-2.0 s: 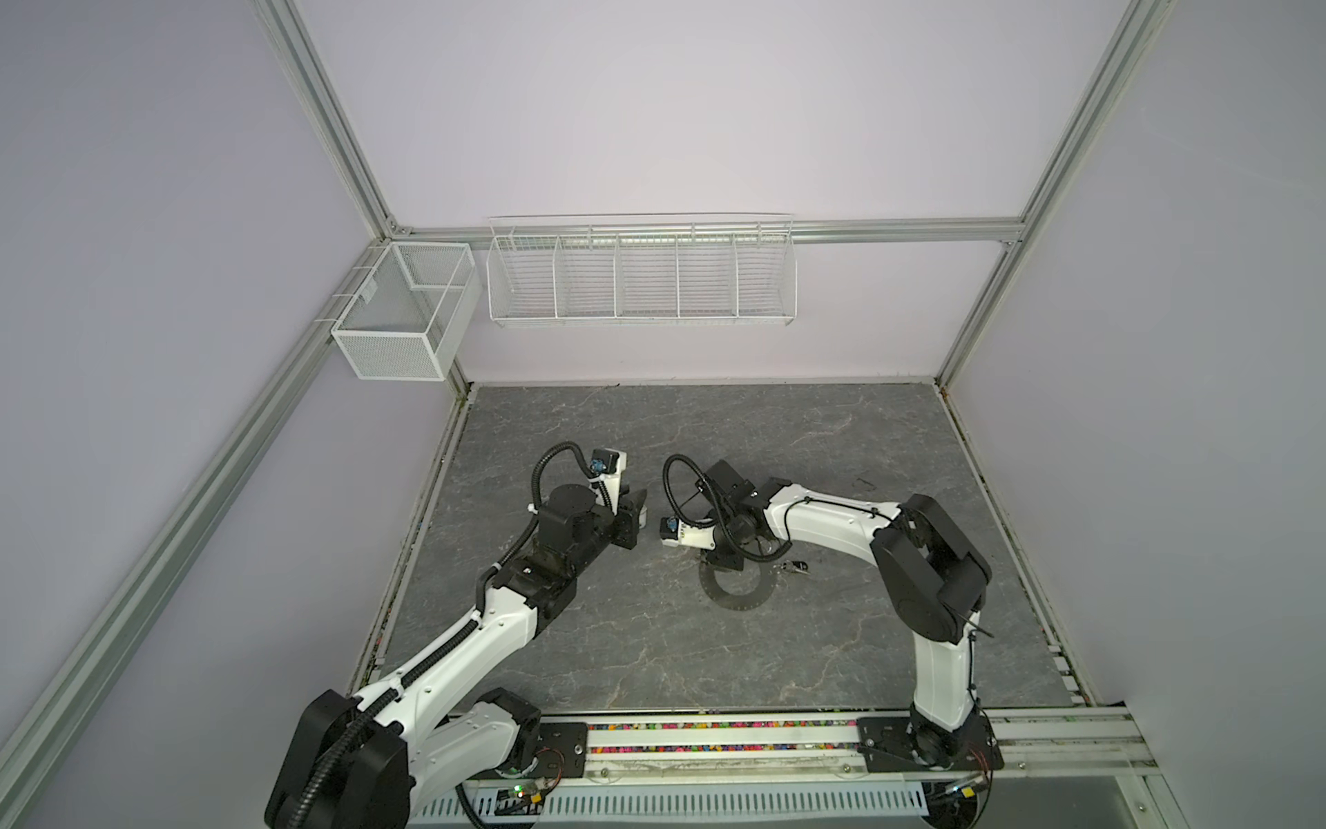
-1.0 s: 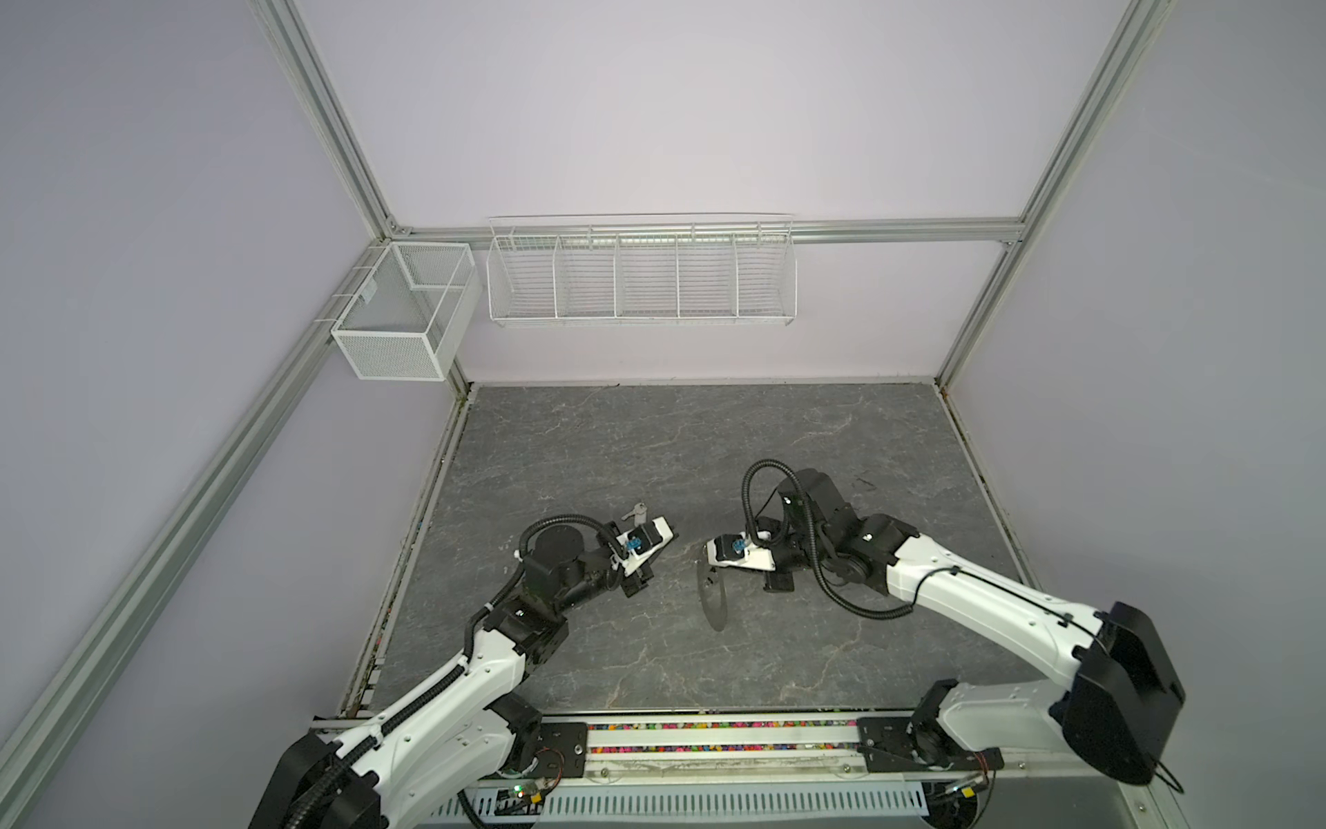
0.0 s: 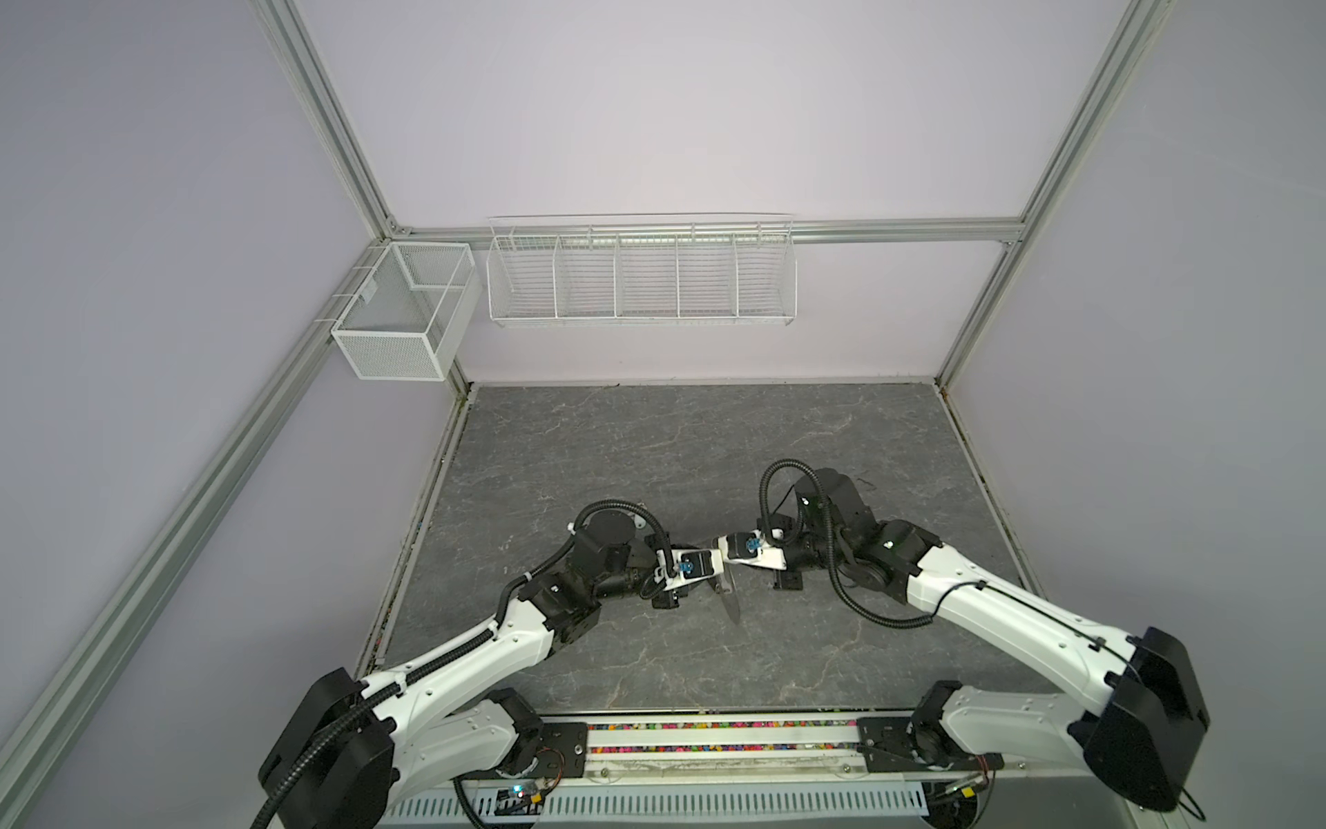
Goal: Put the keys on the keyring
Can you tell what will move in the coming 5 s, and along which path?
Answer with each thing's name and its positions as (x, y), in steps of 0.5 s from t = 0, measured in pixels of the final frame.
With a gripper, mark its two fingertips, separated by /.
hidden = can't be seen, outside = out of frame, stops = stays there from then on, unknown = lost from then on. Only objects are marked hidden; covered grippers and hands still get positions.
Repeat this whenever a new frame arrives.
large flat metal keyring: (727, 591) (725, 589) (724, 590) (724, 592) (726, 593) (730, 578) (731, 560) (736, 562) stops
robot's left gripper: (717, 554)/(719, 568) (723, 549)/(725, 559) (725, 548)/(727, 559) (724, 548)/(725, 557) (725, 553)/(725, 555) (727, 544)/(728, 546) (731, 521)/(732, 524) (734, 524)/(734, 526) (730, 524)/(733, 532) (720, 511)/(727, 535) (731, 524)/(734, 540)
robot's right gripper: (728, 559)/(728, 557) (730, 560)/(730, 558) (733, 557)/(733, 556) (730, 558)/(730, 556) (730, 560)/(729, 552) (750, 545)/(750, 527) (745, 543)/(746, 527) (739, 528)/(740, 519) (740, 529)/(740, 528) (748, 536)/(748, 534) (744, 542)/(744, 540)

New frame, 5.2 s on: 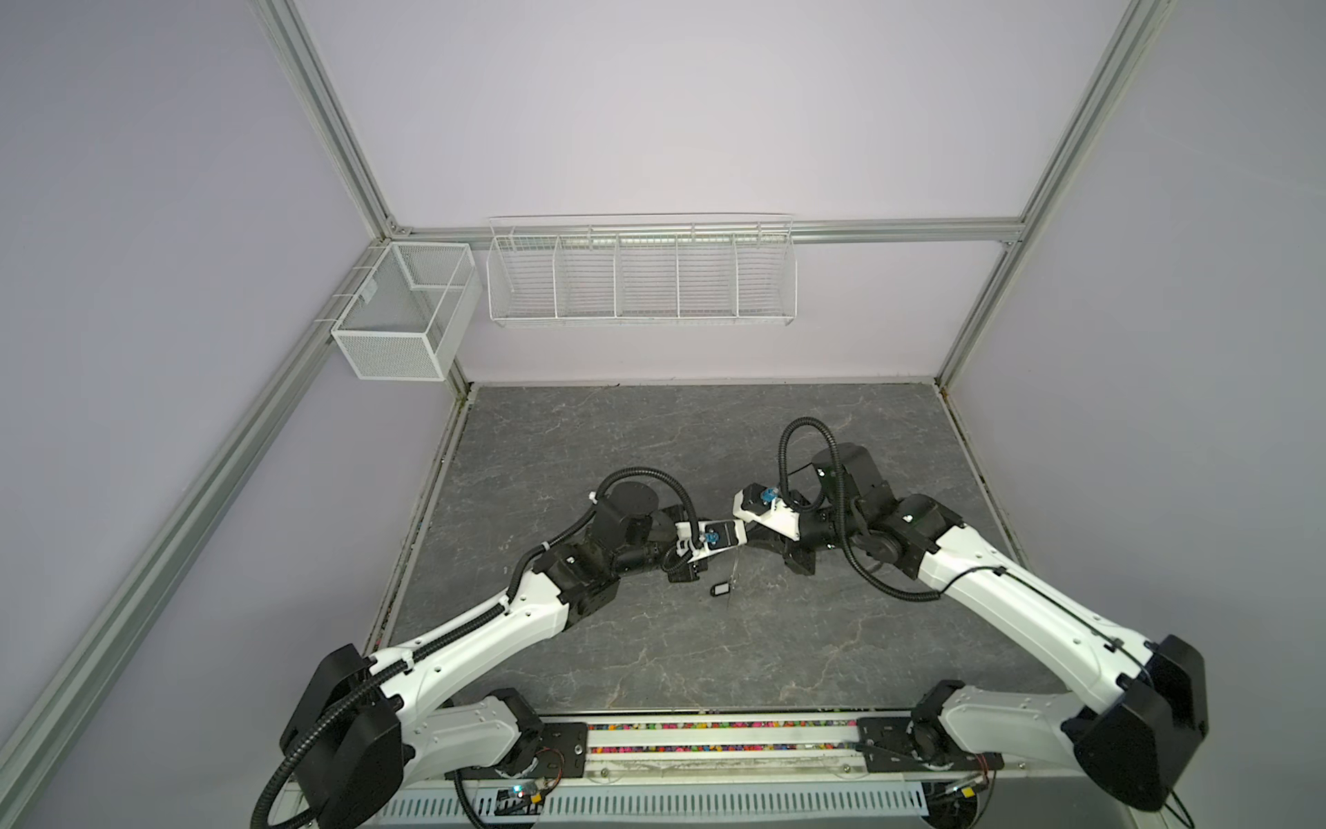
key with black tag: (721, 587) (721, 584) (714, 577) (712, 574) (714, 575) (713, 577) (711, 579) (722, 584) (727, 582) (748, 589) (736, 584)

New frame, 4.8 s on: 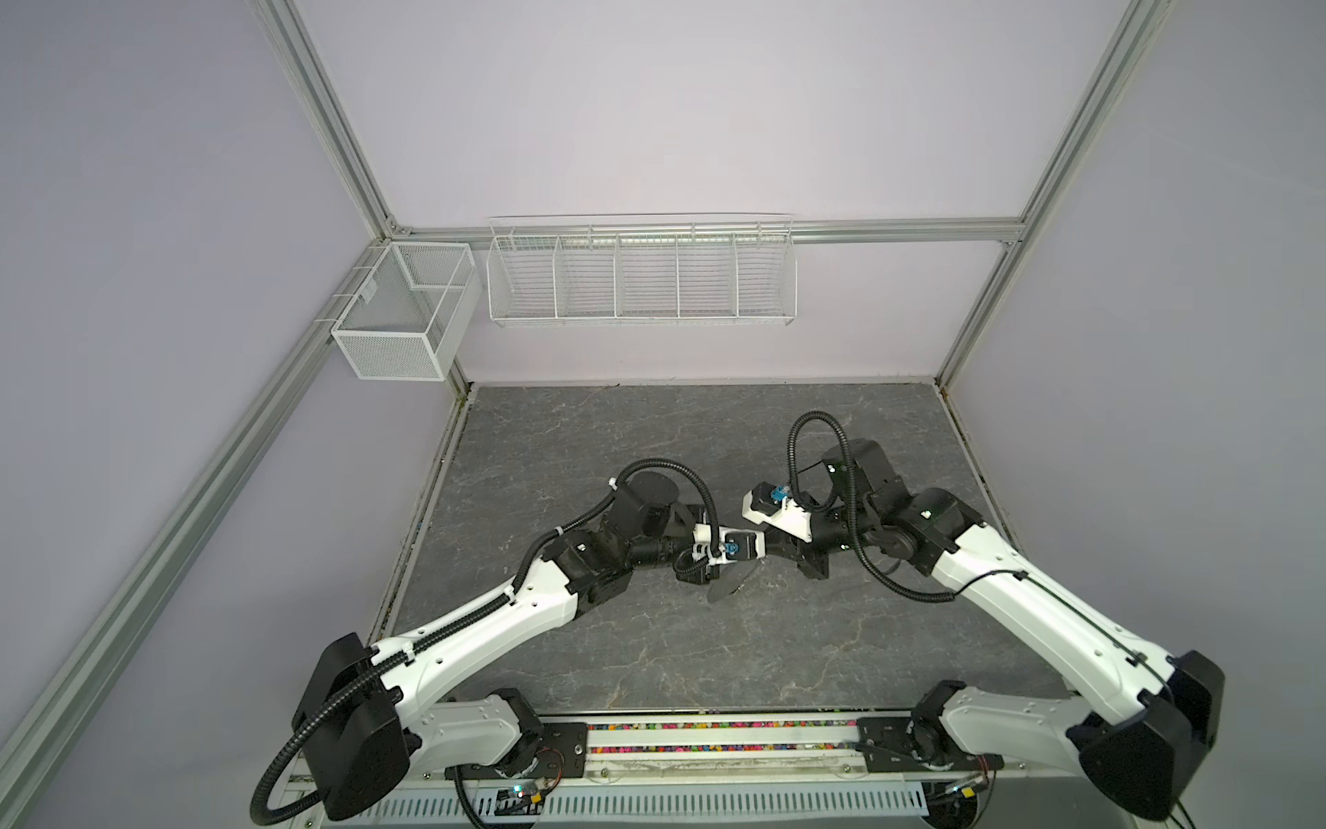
robot's right gripper: (753, 548)/(753, 547) (760, 549)/(761, 533) (767, 539)/(770, 524) (762, 538)/(764, 524) stops

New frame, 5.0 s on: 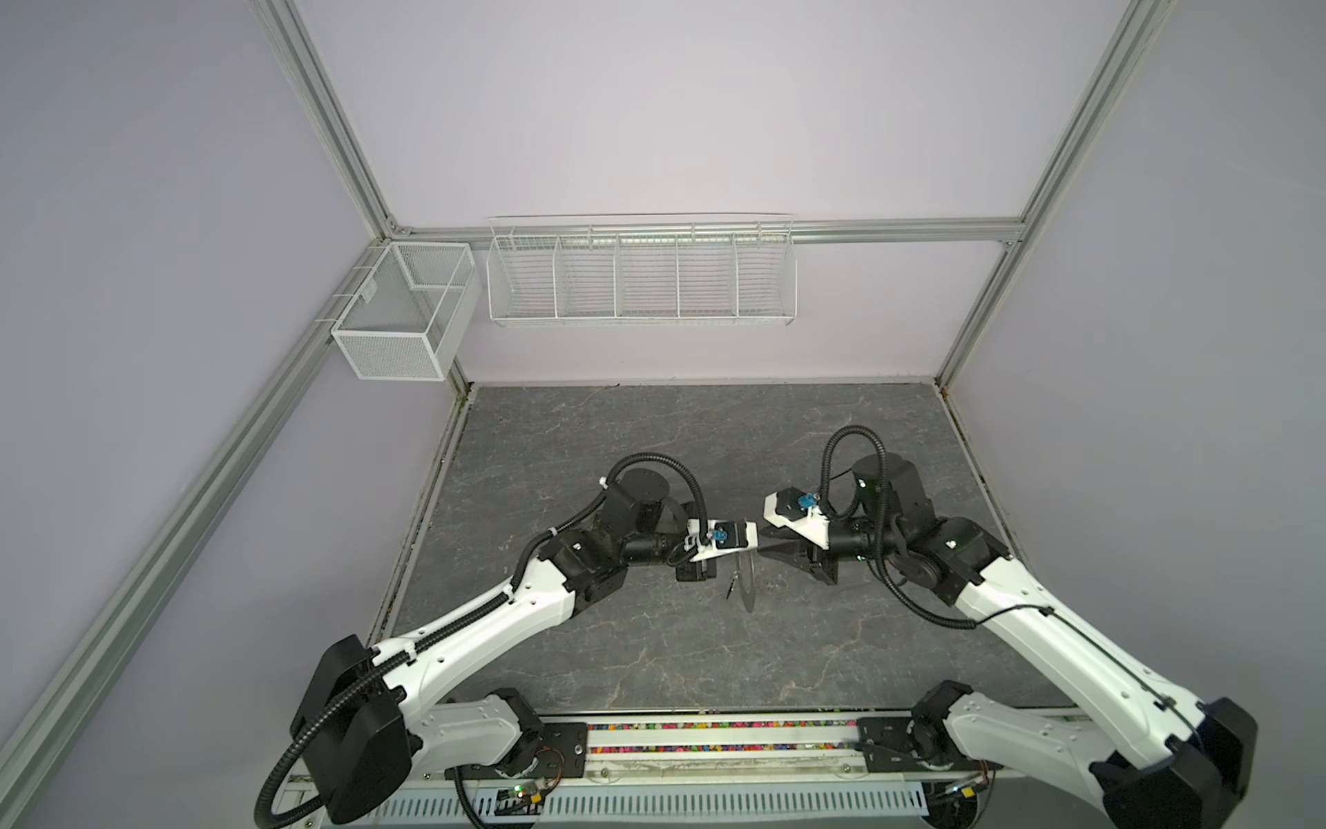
large flat metal keyring: (746, 576) (731, 573) (713, 569) (696, 567) (696, 558) (656, 531) (615, 504) (622, 504) stops
key with black tag: (731, 587) (718, 551) (699, 524) (674, 523) (664, 519) (623, 500) (582, 481) (588, 489) stops
key with pale tag: hidden hidden (640, 514) (640, 514) (640, 514) (640, 514) (640, 514) (642, 520) (651, 516) (659, 516) (675, 562)
robot's left gripper: (748, 539)/(748, 541) (735, 543)/(736, 545) (698, 530)/(699, 532) (691, 533)/(692, 535) (700, 536)/(700, 538) (675, 516)/(676, 518) (601, 484)/(603, 485) (598, 483)/(599, 484) (601, 484)/(603, 486) stops
robot's right gripper: (760, 551)/(761, 534) (764, 553)/(768, 529) (709, 500)/(720, 485) (719, 523)/(725, 507) (741, 540)/(744, 522) (691, 502)/(698, 488) (646, 509)/(657, 500) (642, 512)/(652, 507) (634, 503)/(642, 500) (639, 502)/(640, 502) (671, 543)/(672, 542)

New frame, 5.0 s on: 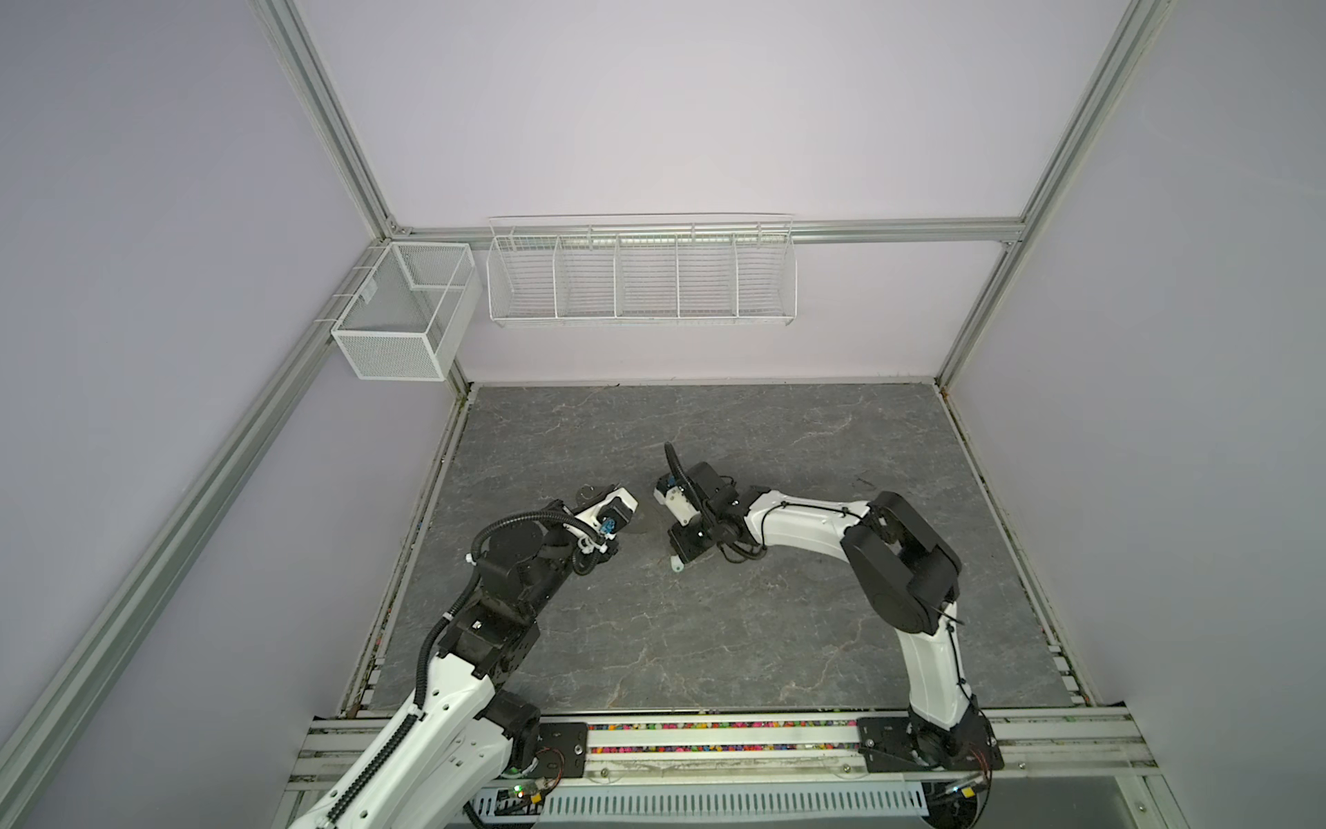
key with pale tag: (675, 562) (693, 577) (697, 581) (696, 580) (697, 581) (701, 584) (704, 587) (704, 589) (702, 591) (709, 593) (731, 594)
robot's right gripper: (671, 543)/(672, 542) (688, 572)/(695, 561) (697, 558)/(704, 548) (690, 563)/(696, 558) (693, 563)/(695, 561) (698, 568)/(699, 567) (696, 566)/(701, 561) (699, 573)/(705, 567) (697, 577)/(700, 574) (706, 575)/(707, 574) (732, 587)/(733, 586)

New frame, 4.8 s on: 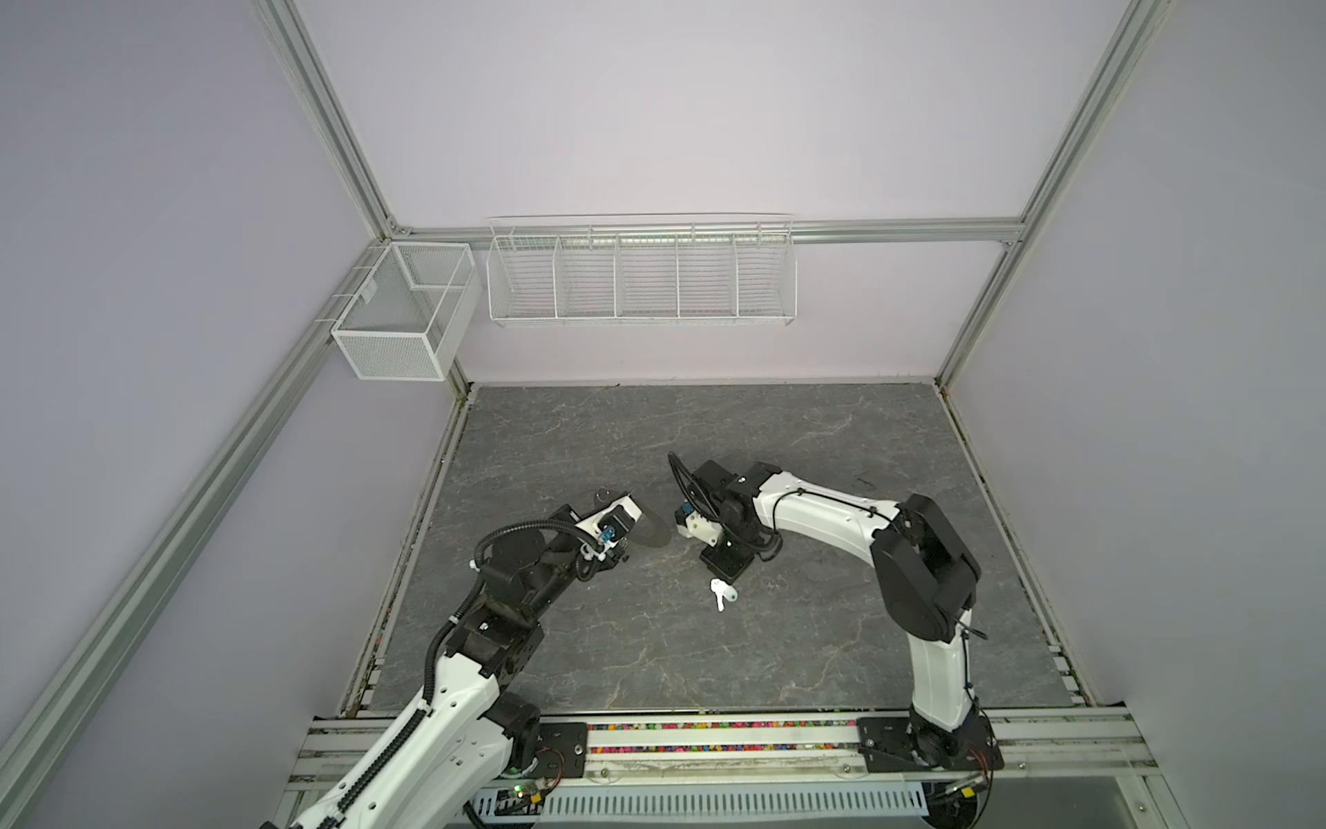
key with pale tag: (723, 593) (744, 597) (742, 597) (743, 600) (745, 602) stops
robot's right gripper: (721, 578)/(722, 577) (738, 585)/(740, 583) (739, 575)/(748, 565) (729, 584)/(737, 571) (720, 590)/(728, 575) (730, 586)/(737, 574) (725, 593)/(732, 580) (720, 595)/(725, 583) (728, 598)/(730, 593) (727, 597)/(733, 583) (735, 604)/(740, 590)

